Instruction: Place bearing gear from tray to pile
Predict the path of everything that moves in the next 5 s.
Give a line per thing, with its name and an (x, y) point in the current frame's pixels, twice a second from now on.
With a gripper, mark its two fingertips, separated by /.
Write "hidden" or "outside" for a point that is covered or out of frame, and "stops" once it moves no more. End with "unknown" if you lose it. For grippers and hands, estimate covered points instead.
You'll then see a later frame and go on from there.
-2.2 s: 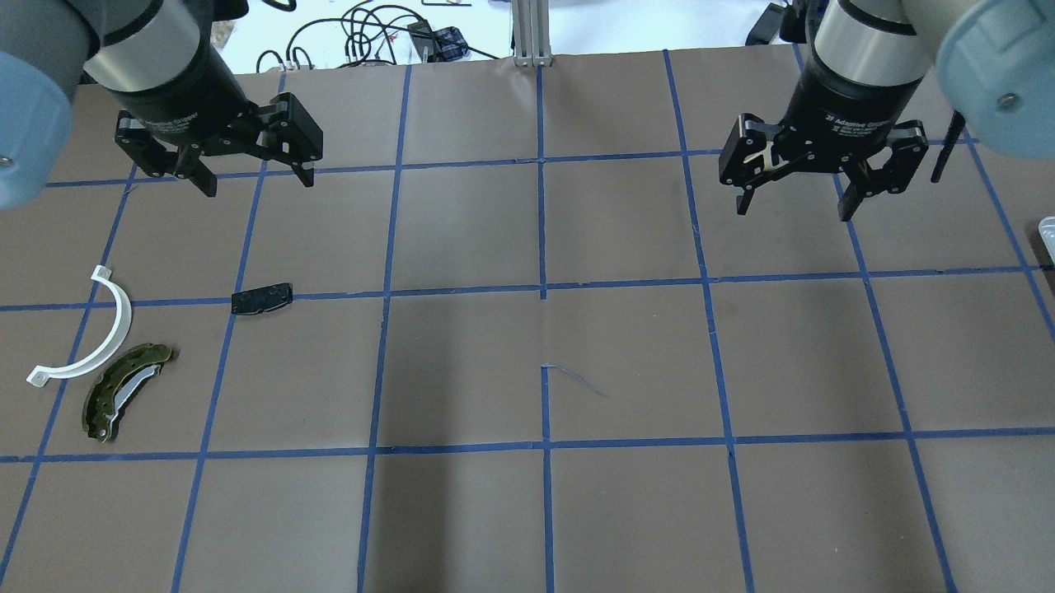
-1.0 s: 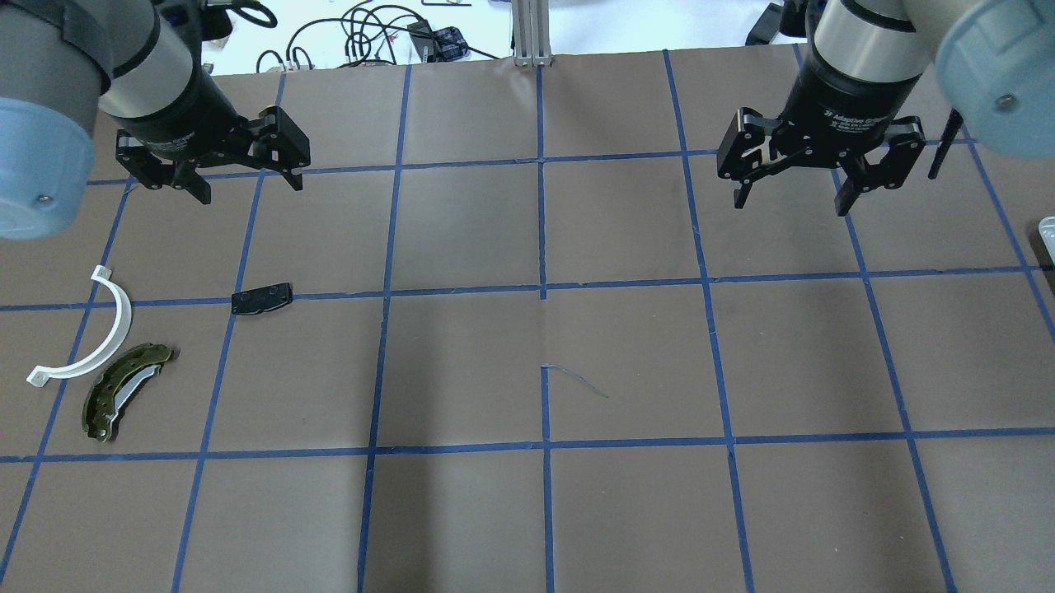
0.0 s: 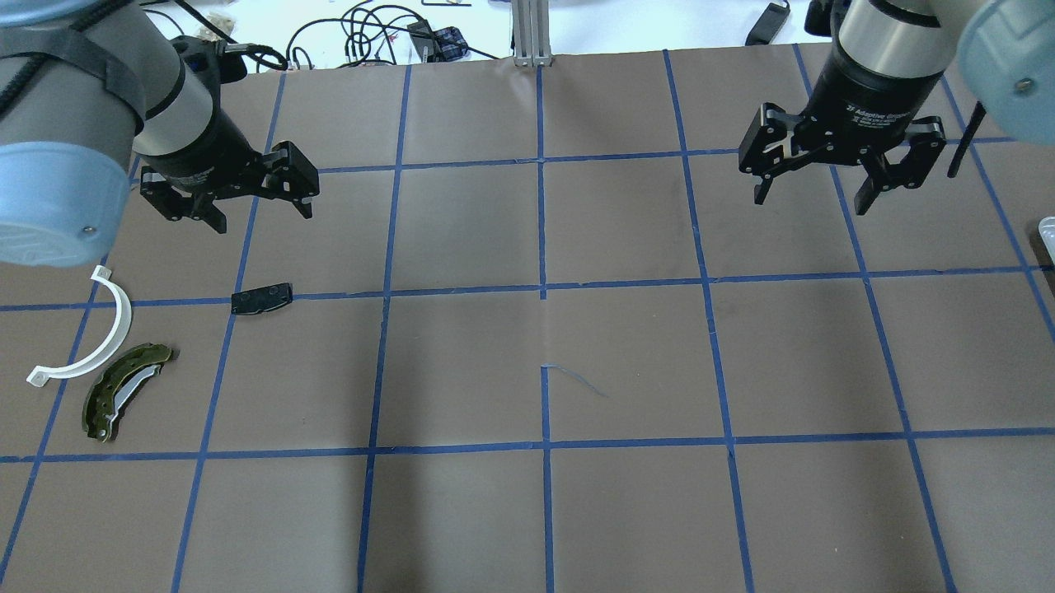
robot's left gripper: (228, 225)/(306, 211) (214, 209)/(294, 195) (192, 176)/(281, 165) (182, 182)/(273, 173) (175, 175)/(269, 164) (174, 173)/(270, 168) (214, 180)/(305, 168) (219, 187)/(309, 185) (216, 186)/(303, 189) (191, 163)/(281, 169) (208, 174)/(297, 177)
robot's right gripper: (762, 198)/(856, 208) (858, 187)/(950, 193) (986, 192)/outside outside outside outside outside outside outside outside outside

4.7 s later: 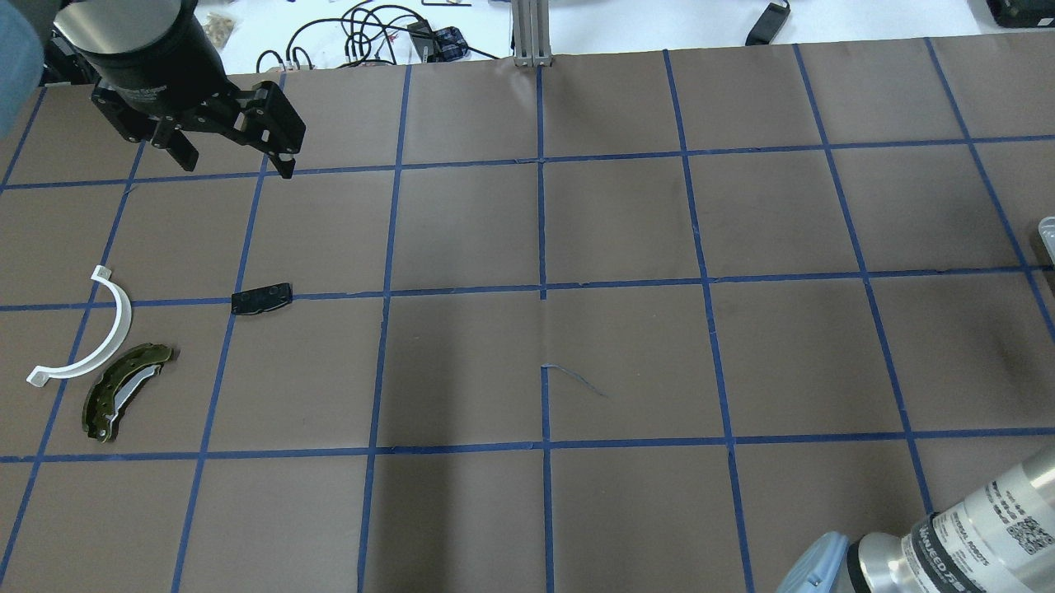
small black bearing gear: hidden hidden hidden hidden hidden (855, 209) (744, 228) (619, 260) (537, 303) (510, 332) (506, 336)
robot's left gripper: (198, 165)/(287, 171) (209, 178)/(298, 177) (204, 174)/(294, 170) (209, 174)/(298, 170) (224, 172)/(310, 170) (212, 170)/(299, 172) (212, 176)/(300, 175) (214, 178)/(302, 177) (214, 178)/(302, 177) (213, 179)/(301, 178) (220, 195)/(308, 194)
robot's right gripper: outside outside outside outside (1031, 211)/(1045, 208) (886, 194)/(901, 193) (738, 220)/(754, 220) (604, 247)/(620, 248) (531, 298)/(546, 300) (507, 323)/(521, 325) (494, 298)/(550, 303)

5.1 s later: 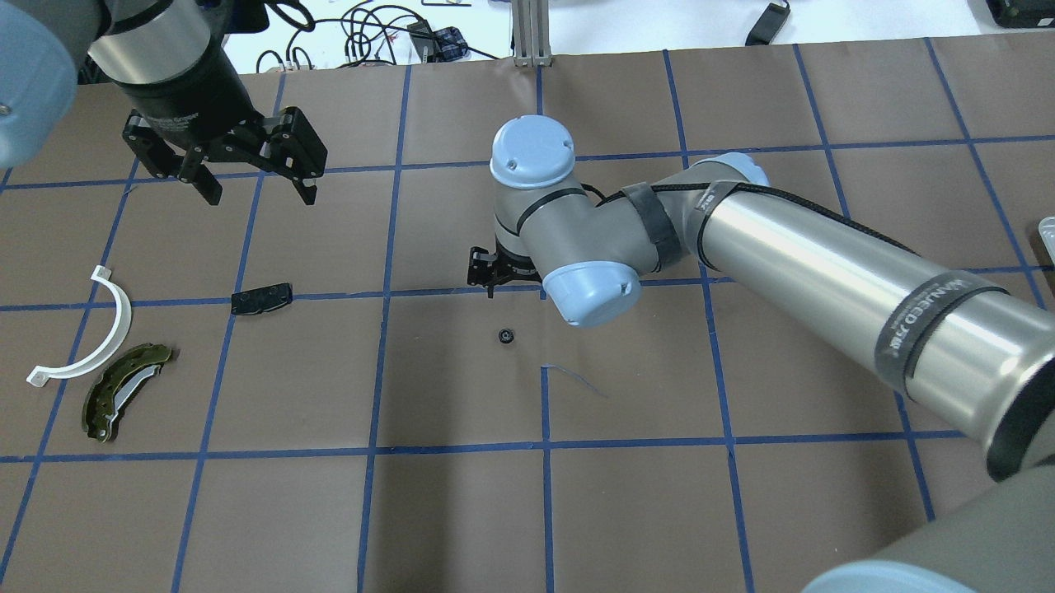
small black bearing gear: (506, 336) (506, 336) (506, 336) (506, 336) (506, 336) (506, 336) (506, 336) (506, 336) (505, 335) (478, 318) (390, 302)
robot's left gripper: (225, 201)/(312, 200) (342, 263)/(420, 257) (438, 314)/(507, 307) (469, 335)/(533, 330) (476, 339)/(537, 334) (479, 339)/(538, 334) (477, 337)/(535, 333) (480, 335)/(534, 332) (496, 336)/(517, 335) (489, 321)/(504, 319) (381, 294)/(397, 291)
robot's right gripper: (498, 291)/(558, 295) (591, 238)/(655, 233) (722, 209)/(781, 192) (870, 213)/(915, 182) (979, 240)/(1005, 196) outside outside outside outside outside outside

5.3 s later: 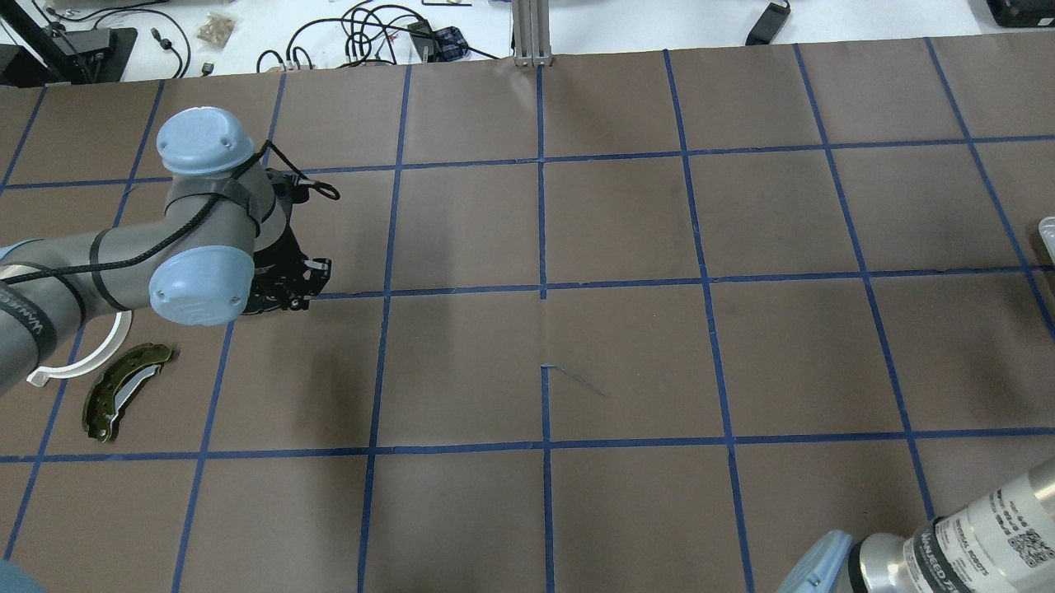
small black bearing gear: (295, 305) (223, 327) (218, 338) (232, 346) stops
small black bearing gear: hidden hidden hidden hidden (944, 233) (812, 237) (680, 240) (597, 276) (546, 311) (519, 337) (521, 339)
robot's left gripper: (290, 304)/(306, 303) (213, 326)/(228, 327) (206, 335)/(221, 336) (193, 336)/(234, 340) (180, 322)/(240, 329) (174, 266)/(240, 268) (184, 215)/(263, 221) (218, 209)/(300, 212) (229, 169)/(309, 170) (231, 175)/(311, 175) (232, 180)/(312, 180)
robot's right gripper: outside outside outside outside (948, 225)/(947, 215) (799, 222)/(801, 213) (678, 243)/(682, 234) (597, 277)/(602, 267) (548, 309)/(554, 299) (517, 339)/(523, 328) (508, 342)/(530, 301)

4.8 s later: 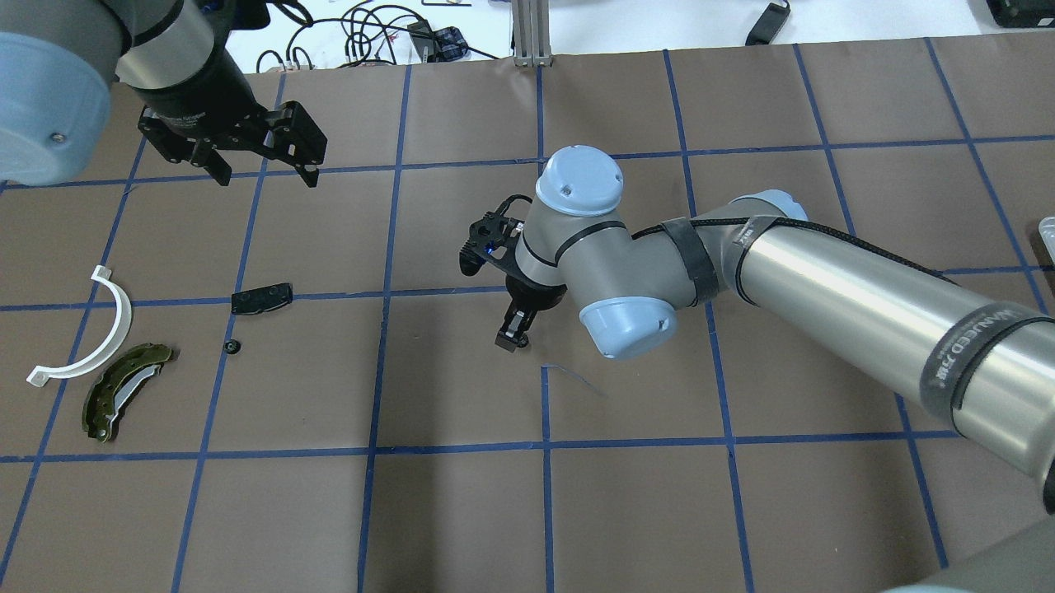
small black bearing gear: (521, 339) (521, 339) (521, 339) (521, 339) (521, 339) (521, 339) (515, 338) (495, 327) (385, 319) (266, 323) (197, 329)
robot's left gripper: (232, 179)/(312, 180) (241, 187)/(320, 187) (366, 267)/(436, 263) (452, 338)/(513, 330) (484, 344)/(542, 335) (489, 344)/(542, 336) (498, 340)/(522, 336) (498, 327)/(513, 325) (398, 313)/(413, 313) (230, 326)/(245, 327) (191, 325)/(206, 327)
robot's right gripper: (508, 342)/(523, 316) (543, 316)/(571, 274) (668, 260)/(714, 229) (731, 234)/(804, 225) (755, 208)/(841, 209) (752, 212)/(840, 213) (750, 217)/(838, 218) (748, 227)/(835, 227) (748, 229)/(835, 230) (748, 226)/(835, 227) (752, 219)/(841, 219)

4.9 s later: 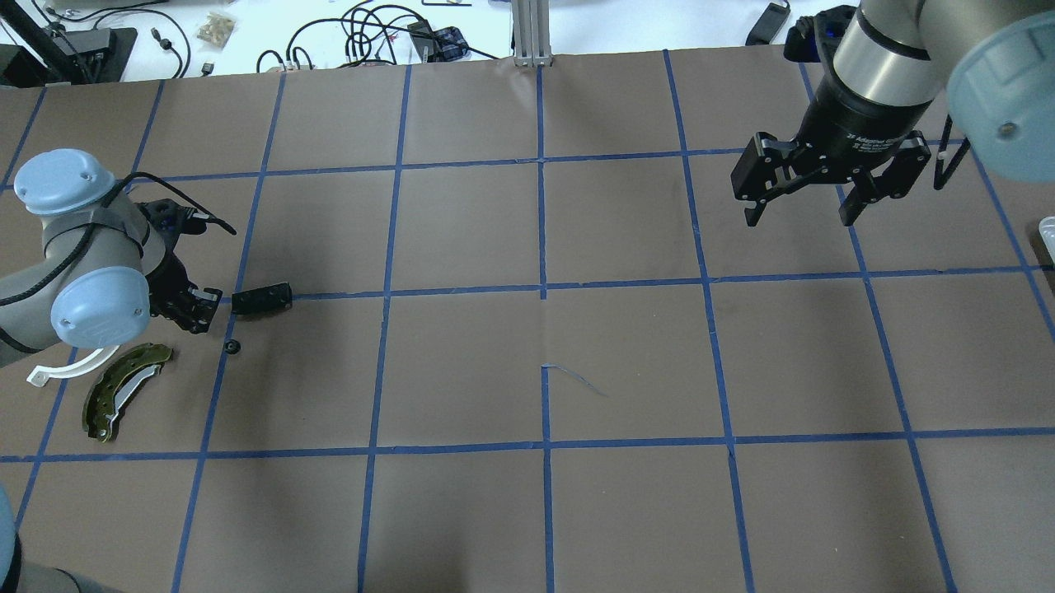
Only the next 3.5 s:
small black bearing gear: (196, 328) (203, 336) (211, 346) stops
robot's left gripper: (191, 325)/(206, 326) (196, 333)/(211, 334) (175, 325)/(227, 331) (179, 276)/(244, 281) (235, 225)/(318, 226) (280, 206)/(362, 208) stops

